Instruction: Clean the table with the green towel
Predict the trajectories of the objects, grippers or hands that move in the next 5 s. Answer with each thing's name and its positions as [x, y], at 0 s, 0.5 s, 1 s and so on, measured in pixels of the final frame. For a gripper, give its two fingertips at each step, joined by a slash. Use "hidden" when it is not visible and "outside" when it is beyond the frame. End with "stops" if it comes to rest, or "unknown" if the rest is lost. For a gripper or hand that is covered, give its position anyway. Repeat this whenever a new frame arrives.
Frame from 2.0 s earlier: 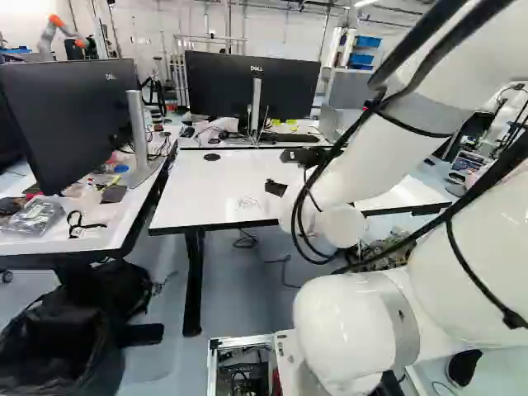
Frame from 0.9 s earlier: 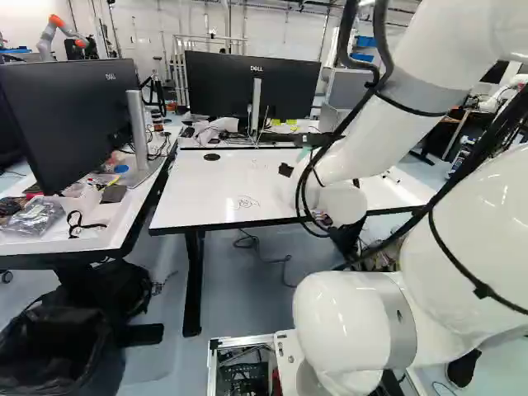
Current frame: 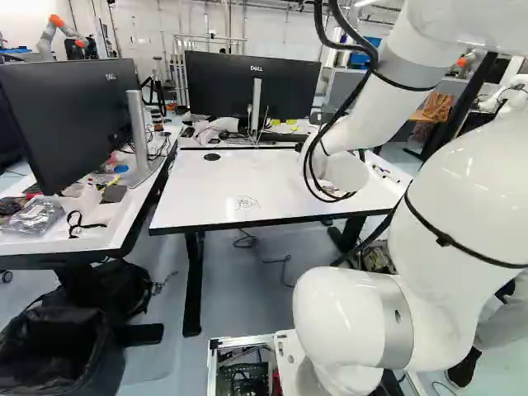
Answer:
robot's right gripper: [302, 145]/[335, 148] [308, 141]/[341, 145] [311, 137]/[342, 141] [309, 134]/[339, 137] [306, 134]/[334, 137] [302, 139]/[328, 142] [300, 146]/[325, 149] [299, 154]/[324, 157] [300, 157]/[324, 160] [308, 159]/[315, 160] [310, 155]/[314, 156]

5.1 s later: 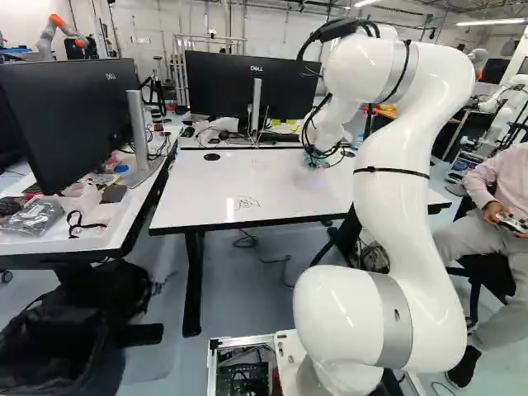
green towel: [316, 158] [312, 153] [303, 148] [294, 144] [284, 144] [274, 145] [265, 146] [262, 151] [262, 157] [263, 162] [263, 163]
robot's right gripper: [310, 154]/[314, 154] [307, 148]/[310, 148] [299, 142]/[303, 142] [290, 138]/[294, 138] [281, 139]/[285, 139] [271, 140]/[275, 140] [262, 142]/[267, 142] [259, 147]/[263, 147] [259, 155]/[264, 154] [260, 159]/[264, 159] [260, 163]/[264, 162]

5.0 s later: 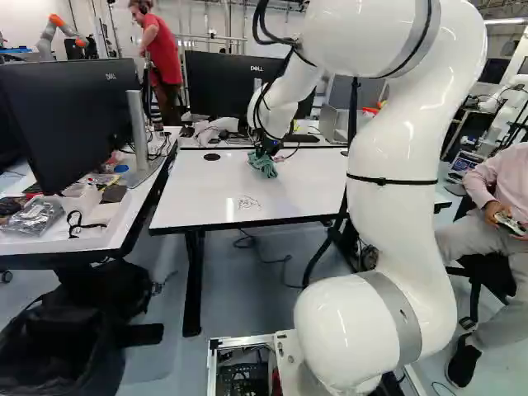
green towel: [263, 163] [263, 163] [263, 164] [263, 164] [263, 163] [260, 161] [256, 159] [249, 159] [242, 161] [243, 164] [250, 166]
robot's right gripper: [260, 163]/[264, 162] [259, 161]/[263, 161] [259, 165]/[263, 165] [259, 165]/[263, 165] [260, 164]/[264, 164] [261, 159]/[265, 159] [254, 158]/[257, 158] [244, 159]/[247, 159] [235, 161]/[239, 161] [237, 166]/[241, 166] [247, 167]/[251, 166]

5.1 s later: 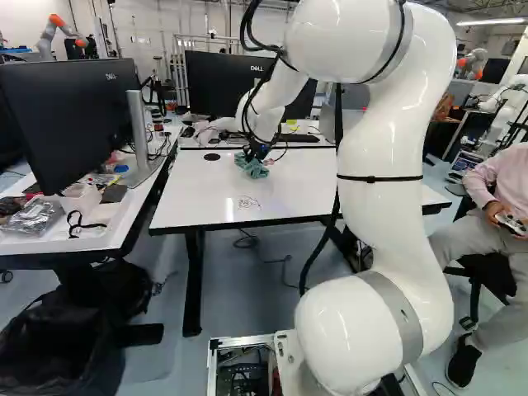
green towel: [252, 166] [262, 165] [266, 162] [263, 161] [258, 163] [254, 164] [254, 164] [259, 163] [263, 163] [275, 163] [285, 163]
robot's right gripper: [250, 167]/[254, 166] [260, 166]/[264, 166] [265, 163]/[269, 163] [258, 160]/[262, 159] [249, 161]/[253, 160] [245, 165]/[249, 165] [249, 170]/[254, 169] [251, 167]/[255, 167] [261, 161]/[265, 160] [273, 160]/[277, 160] [285, 161]/[289, 162]

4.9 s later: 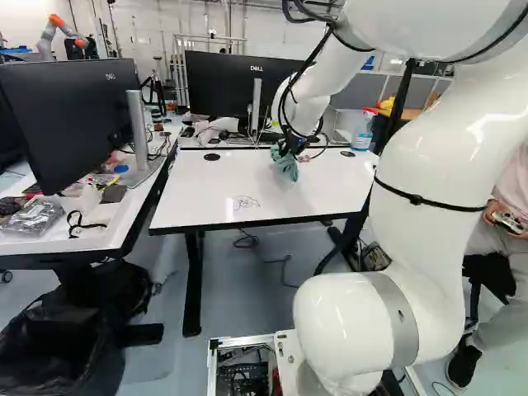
green towel: [285, 163] [288, 163] [288, 163] [281, 156] [271, 154] [264, 157] [259, 163] [257, 165] [252, 172] [251, 181] [250, 190]
robot's right gripper: [282, 161]/[287, 161] [286, 162]/[290, 162] [286, 162]/[290, 162] [279, 155]/[283, 155] [268, 151]/[273, 151] [259, 154]/[264, 154] [256, 160]/[261, 159] [254, 162]/[259, 162] [250, 170]/[255, 170] [245, 183]/[250, 183] [245, 194]/[251, 193]

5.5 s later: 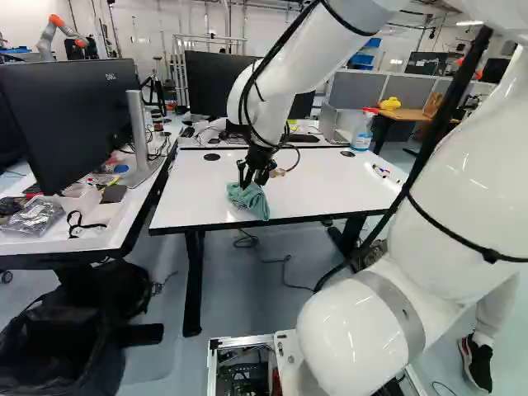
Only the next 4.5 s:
green towel: [249, 200] [248, 202] [252, 201] [256, 199] [257, 197] [249, 193] [240, 192] [232, 197] [234, 203] [242, 208]
robot's right gripper: [245, 198]/[251, 198] [245, 203]/[251, 202] [245, 205]/[251, 204] [249, 203]/[254, 203] [257, 197]/[262, 197] [247, 192]/[252, 192] [233, 192]/[239, 191] [224, 198]/[230, 197] [227, 207]/[233, 206] [240, 211]/[246, 210]

